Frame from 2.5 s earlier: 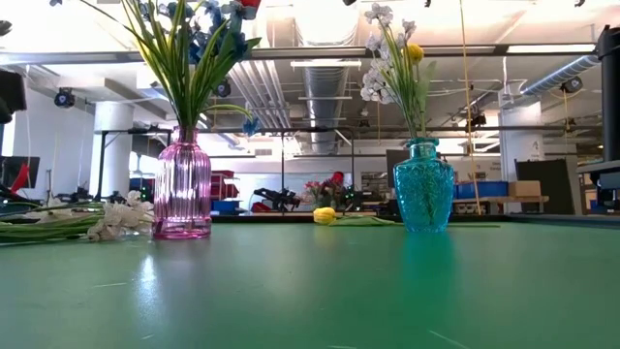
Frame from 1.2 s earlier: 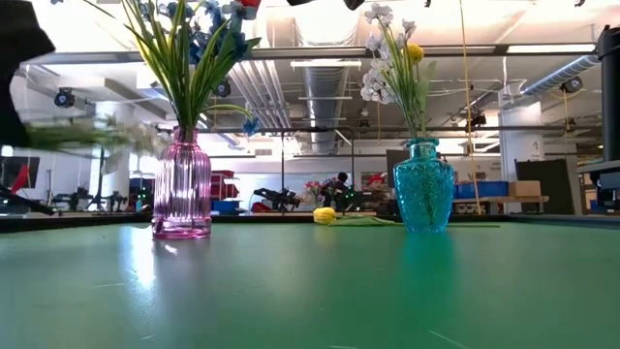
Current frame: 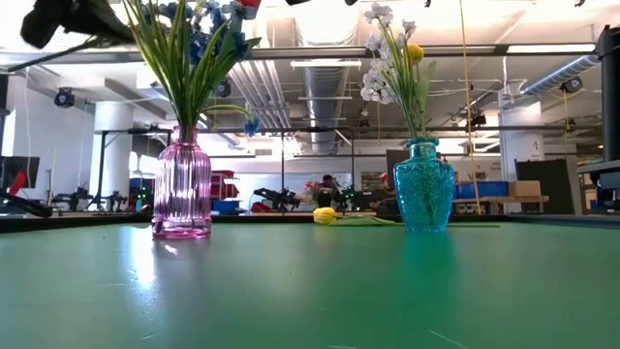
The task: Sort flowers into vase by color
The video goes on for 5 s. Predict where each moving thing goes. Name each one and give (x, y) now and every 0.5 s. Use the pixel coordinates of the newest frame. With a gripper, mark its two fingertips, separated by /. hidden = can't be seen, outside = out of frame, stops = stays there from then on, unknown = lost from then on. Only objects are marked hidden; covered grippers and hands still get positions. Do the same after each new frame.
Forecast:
white flower bunch: (116, 36) (77, 12) hidden hidden hidden hidden (400, 23) (423, 47) (429, 65) (430, 71) (430, 76)
robot's left gripper: (134, 44)/(134, 44) outside outside outside outside outside outside outside outside stops
robot's right gripper: outside outside outside outside outside outside outside outside (412, 8)/(412, 8) (413, 20)/(413, 20) (407, 27)/(410, 32)

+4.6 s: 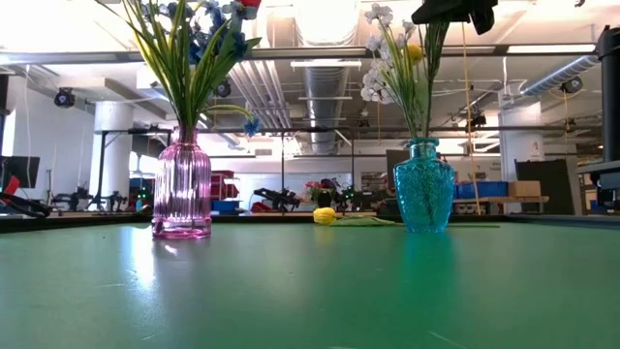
white flower bunch: (430, 72) (430, 77) (428, 82) (419, 86) (411, 87) (408, 87) (407, 87) (407, 87) (406, 87) (406, 87) (401, 87)
robot's right gripper: (413, 20)/(413, 20) (406, 28)/(411, 35) (412, 33)/(425, 50) (415, 52)/(430, 69) (429, 25)/(440, 55) outside/(463, 35) (480, 97)/(514, 106) (488, 122)/(519, 122) (476, 160)/(508, 165) (468, 193)/(497, 201) (455, 222)/(477, 224)

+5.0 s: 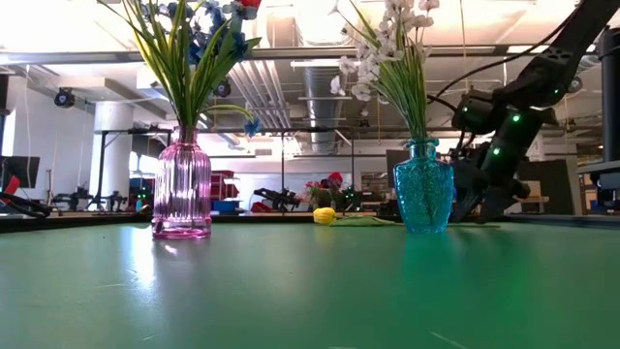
yellow tulip: (386, 220) (386, 220) (386, 220) (389, 220) (393, 219) (405, 218) (429, 216) (452, 217) (461, 220) stops
robot's right gripper: (455, 222)/(477, 224) (453, 218)/(466, 220) (453, 221)/(460, 222) (459, 226)/(463, 226) (465, 229)/(465, 229) (467, 230)/(467, 230) (493, 223)/(493, 223) (502, 215)/(503, 215) (515, 215)/(525, 217) (453, 200)/(466, 203) (441, 214)/(452, 214)

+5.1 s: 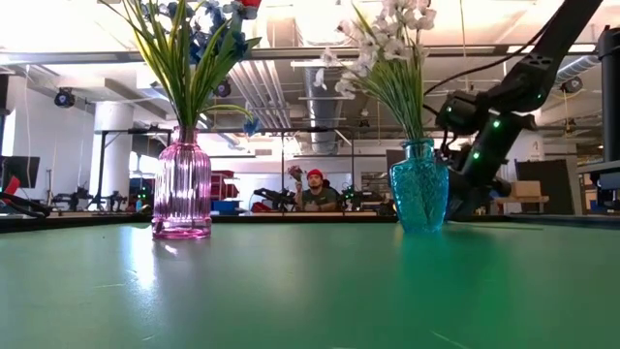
yellow tulip: (461, 220) (461, 220) (453, 207) (442, 147) (439, 102) (439, 75) hidden hidden hidden hidden hidden
robot's right gripper: (443, 220)/(453, 219) (449, 226)/(454, 226) (456, 213)/(456, 213) (451, 157)/(451, 157) (452, 111)/(453, 111) (453, 87)/(453, 87) (444, 21)/(444, 21) outside outside outside outside

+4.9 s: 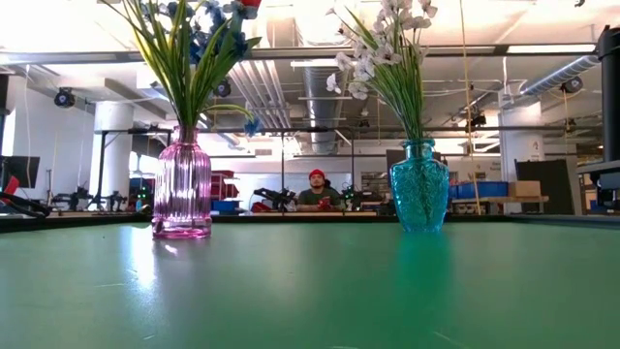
yellow tulip: hidden hidden hidden hidden hidden hidden hidden (442, 54) (438, 64) (435, 67) (433, 69)
robot's right gripper: outside outside outside outside outside outside outside outside (440, 26)/(441, 26) (434, 36)/(434, 36) (431, 40)/(431, 40)

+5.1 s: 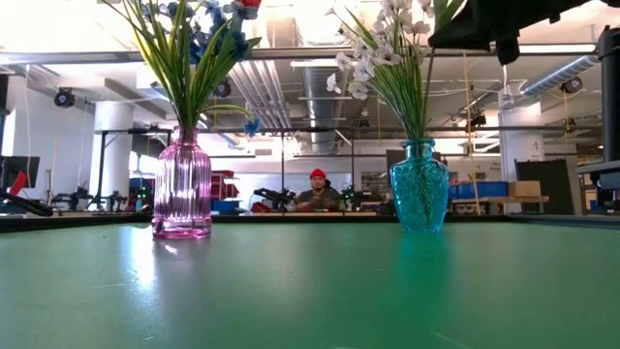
yellow tulip: (433, 70) (437, 84) (439, 89) (442, 88) stops
robot's left gripper: outside outside outside outside outside outside outside outside (43, 23)/(42, 22) (109, 59)/(109, 59) (147, 86)/(147, 86)
robot's right gripper: (430, 43)/(430, 43) (427, 47)/(428, 48) (427, 35)/(435, 47) outside/(452, 23) outside outside outside outside/(499, 3) outside/(497, 24) (499, 27)/(487, 53) (500, 25)/(487, 50)

